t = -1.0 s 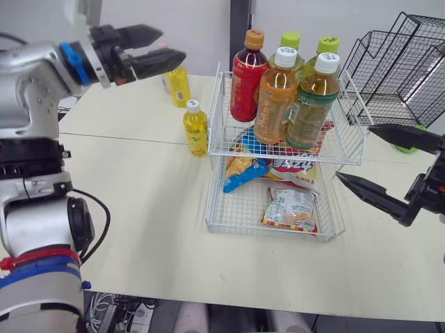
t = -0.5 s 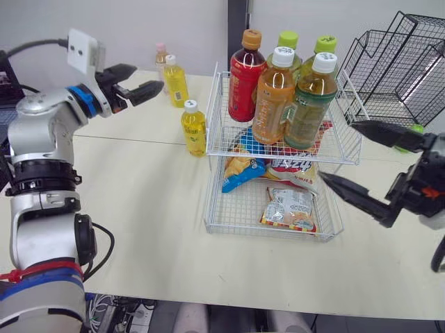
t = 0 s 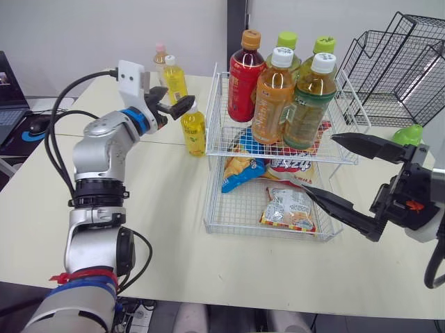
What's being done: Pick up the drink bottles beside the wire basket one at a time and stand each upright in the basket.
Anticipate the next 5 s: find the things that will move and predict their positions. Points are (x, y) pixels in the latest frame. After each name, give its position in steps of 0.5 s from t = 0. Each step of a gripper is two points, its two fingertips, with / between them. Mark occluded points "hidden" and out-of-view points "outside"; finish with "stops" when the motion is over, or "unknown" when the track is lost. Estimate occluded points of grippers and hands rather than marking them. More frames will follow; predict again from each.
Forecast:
yellow drink bottle with white cap: (195, 129) (195, 129) (193, 130) (165, 82) (181, 35) (234, 63) (238, 93) stops
left gripper: (168, 88)/(195, 96) (181, 96)/(201, 101) (185, 100)/(200, 104) (155, 35)/(172, 43) outside outside (251, 41)/(260, 55) (236, 39)/(249, 66) (157, 33)/(180, 60) (115, 89)/(144, 108) (101, 150)/(131, 158)
right gripper: (331, 137)/(301, 185) (329, 135)/(300, 183) (336, 134)/(305, 181) (346, 134)/(315, 182) (345, 137)/(315, 183) (347, 135)/(316, 181) (353, 134)/(321, 181) (364, 128)/(330, 175) (411, 101)/(372, 140) (436, 107)/(396, 136) (421, 137)/(387, 156)

